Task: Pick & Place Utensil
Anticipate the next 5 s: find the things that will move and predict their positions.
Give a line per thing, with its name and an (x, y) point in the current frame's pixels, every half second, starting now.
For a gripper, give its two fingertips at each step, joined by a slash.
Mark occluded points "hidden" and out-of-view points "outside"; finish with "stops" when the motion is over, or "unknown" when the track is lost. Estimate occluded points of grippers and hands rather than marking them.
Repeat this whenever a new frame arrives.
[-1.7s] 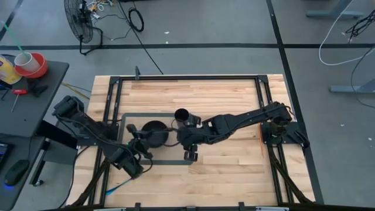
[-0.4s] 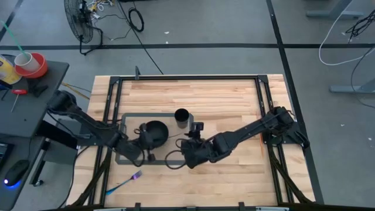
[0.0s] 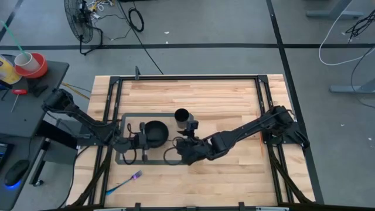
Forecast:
dark metal spoon: (165, 141) (164, 141) (163, 141) (163, 142) (163, 143) (163, 144) (160, 138) (158, 137) (157, 136) (158, 136) (161, 137)
robot's left gripper: (162, 141)/(162, 141) (162, 140)/(162, 140) (162, 142)/(162, 142) (162, 142)/(162, 143) (161, 139)/(161, 145) (153, 131)/(153, 139) stops
robot's right gripper: (176, 139)/(178, 131) (171, 143)/(171, 136) (169, 142)/(169, 140) (169, 143)/(169, 143) (170, 141)/(170, 141) (170, 144)/(170, 144) (170, 139)/(170, 139) (167, 137)/(167, 137) (167, 137)/(167, 137) (167, 138)/(167, 138) (169, 141)/(167, 139)

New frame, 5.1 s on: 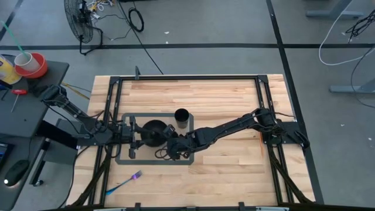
iridescent blue fork: (125, 182) (125, 182) (125, 182) (125, 182) (125, 182) (125, 182) (125, 182) (126, 180) (126, 179) (131, 169) (141, 148)
robot's left gripper: (153, 132)/(153, 140) (153, 132)/(153, 140) (153, 132)/(153, 140) (153, 137)/(153, 144) (158, 159)/(157, 167) (136, 185)/(138, 191) (126, 179)/(130, 185) (125, 179)/(126, 181) (129, 177)/(129, 178) (141, 171)/(141, 171) (145, 147)/(146, 147)
robot's right gripper: (169, 141)/(167, 139) (172, 144)/(170, 142) (173, 146)/(170, 142) (173, 152)/(168, 147) (186, 139)/(185, 132) (184, 143)/(182, 136) (183, 144)/(182, 136) (182, 142)/(181, 134) (184, 147)/(182, 140) (188, 146)/(186, 139) (199, 151)/(197, 144)

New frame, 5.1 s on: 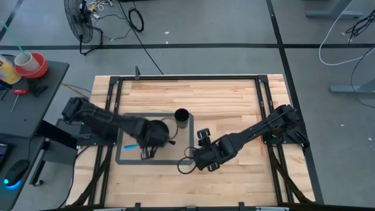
iridescent blue fork: (144, 144) (145, 132) (144, 134) (146, 134) (149, 134) stops
robot's left gripper: (146, 143)/(146, 143) (146, 131)/(146, 132) (147, 131)/(147, 131) (147, 133)/(147, 134) (150, 133)/(150, 134) (153, 133)/(153, 134) (153, 131)/(153, 134) (153, 123)/(153, 129) (167, 127)/(168, 133) (165, 132)/(166, 139) (165, 133)/(166, 139)
robot's right gripper: (201, 151)/(199, 144) (203, 152)/(201, 146) (202, 153)/(200, 146) (200, 154)/(198, 147) (199, 154)/(197, 147) (198, 154)/(197, 147) (198, 154)/(197, 147) (213, 139)/(213, 132) (239, 123)/(243, 119) (249, 120)/(252, 115) (256, 121)/(258, 116)

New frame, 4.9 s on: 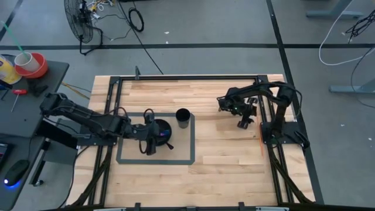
orange straw: (260, 134) (258, 135) (256, 137) (255, 138) (253, 141) (253, 141) (252, 140) (238, 136) (213, 125) (189, 104) (184, 109)
robot's right gripper: (254, 122)/(256, 116) (259, 120)/(260, 115) (260, 118)/(261, 112) (246, 122)/(247, 116) (237, 127)/(238, 121) (237, 130)/(240, 125) (238, 130)/(239, 128) (231, 130)/(232, 130) (205, 118)/(206, 117) (192, 92)/(193, 91) (180, 103)/(181, 102)

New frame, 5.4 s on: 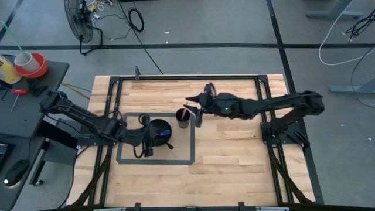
robot's left gripper: (163, 132)/(164, 139) (162, 128)/(162, 135) (152, 119)/(152, 125) (144, 121)/(143, 128) (144, 118)/(144, 125) (144, 117)/(145, 124) stops
robot's right gripper: (183, 106)/(185, 100) (203, 117)/(203, 113) (221, 127)/(221, 125) (226, 127)/(225, 125) (231, 122)/(230, 120) (229, 114)/(228, 113) (231, 117)/(231, 116) stops

